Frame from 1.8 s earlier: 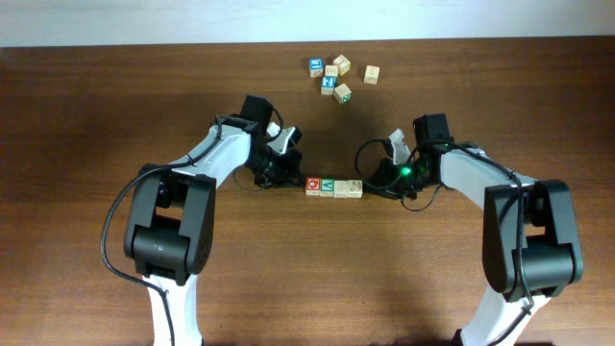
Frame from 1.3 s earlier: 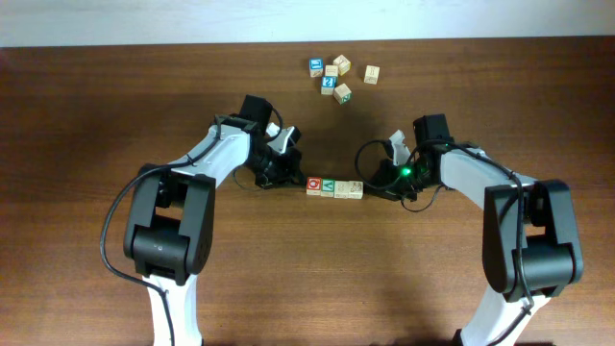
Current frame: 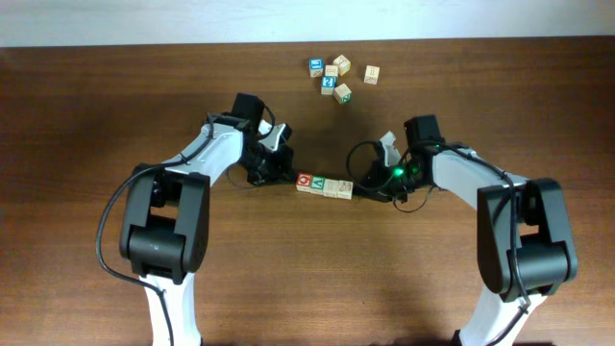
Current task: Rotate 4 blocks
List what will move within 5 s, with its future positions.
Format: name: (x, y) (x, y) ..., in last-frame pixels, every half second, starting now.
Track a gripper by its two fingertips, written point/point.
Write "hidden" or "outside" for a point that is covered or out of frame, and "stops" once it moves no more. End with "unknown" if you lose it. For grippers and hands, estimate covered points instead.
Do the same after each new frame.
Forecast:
wooden block with red Q: (304, 182) (303, 182) (297, 180) (293, 180) stops
wooden block with green V: (318, 185) (316, 184) (310, 180) (305, 179) (303, 181) (304, 182) (309, 185) stops
pale engraved wooden block: (331, 187) (329, 185) (323, 180) (317, 177) (315, 179) (317, 181) (323, 186) stops
wooden block with green B: (345, 189) (343, 186) (337, 179) (331, 175) (329, 177) (331, 180) (336, 186) stops
robot's left gripper: (299, 180)/(299, 180) (297, 180)/(297, 180) (294, 180)/(294, 180) (290, 181)/(290, 181) (286, 184)/(286, 184) (288, 185)/(288, 185) (290, 186)/(290, 186) (279, 187)/(279, 187) (285, 183)/(285, 183) stops
robot's right gripper: (354, 192)/(354, 192) (352, 188)/(352, 188) (347, 180)/(347, 180) (340, 174)/(340, 174) (337, 176)/(337, 176) (341, 180)/(341, 180) (346, 190)/(346, 190) (343, 191)/(343, 191) (345, 188)/(345, 188) stops

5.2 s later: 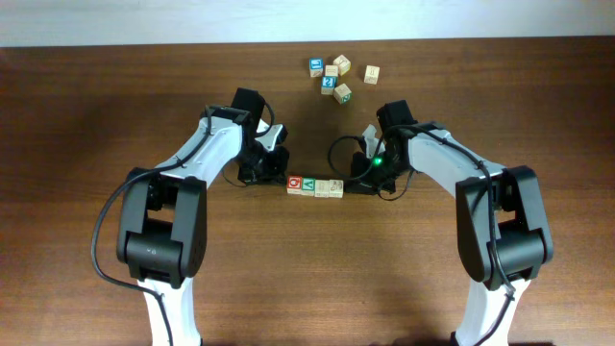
wooden block with red Q: (294, 185) (292, 184) (291, 184) (291, 183) (289, 182) (285, 181) (281, 180) (277, 179) (275, 179) (276, 179) (281, 180)
wooden block with green V: (308, 186) (306, 185) (305, 185) (304, 185) (302, 184) (299, 183) (294, 181) (289, 178) (286, 177) stops
pale engraved wooden block: (322, 188) (320, 187) (318, 187) (318, 187) (315, 186) (312, 185) (307, 182) (301, 177) (296, 176) (292, 174) (287, 171)
wooden block with green B: (336, 189) (334, 189) (332, 189) (332, 189) (330, 187) (327, 186) (322, 182) (315, 176) (308, 173) (301, 170) (291, 167)
robot's left gripper: (286, 183)/(286, 183) (284, 179)/(284, 179) (284, 179)/(284, 179) (284, 179)/(284, 179) (281, 179)/(281, 179) (280, 178)/(280, 178) (277, 178)/(277, 178) (273, 178)/(273, 178) (268, 177)/(268, 177) (268, 177)/(268, 177) (274, 176)/(274, 176)
robot's right gripper: (345, 189)/(345, 189) (343, 190)/(343, 190) (341, 189)/(341, 189) (342, 194)/(343, 194) (337, 192)/(338, 192) (336, 187)/(336, 188) (331, 186)/(332, 186) (325, 179)/(325, 179) (312, 174)/(312, 174) (306, 170)/(306, 171) (293, 170)/(293, 170)

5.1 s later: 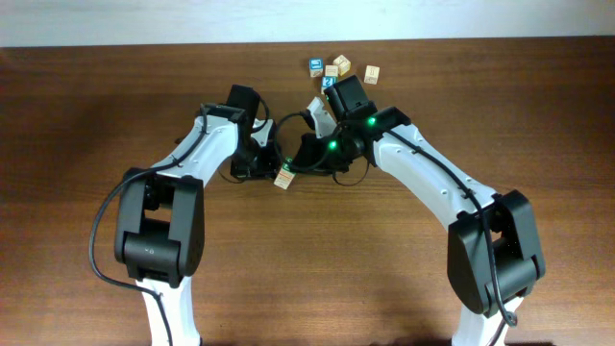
robot's left gripper: (276, 177)/(276, 177) (268, 178)/(268, 178) (238, 173)/(238, 173) (238, 173)/(238, 173) (238, 173)/(238, 173) (210, 124)/(210, 124) (172, 133)/(225, 129) (171, 133)/(225, 129) (171, 133)/(225, 129) (171, 133)/(225, 129) (125, 148)/(189, 153)
robot's right gripper: (292, 170)/(293, 170) (289, 165)/(290, 165) (285, 163)/(285, 163) (281, 161)/(286, 161) (274, 159)/(282, 159) (330, 102)/(358, 97) (440, 163)/(510, 159) (476, 135)/(547, 120) (427, 219)/(477, 206) stops

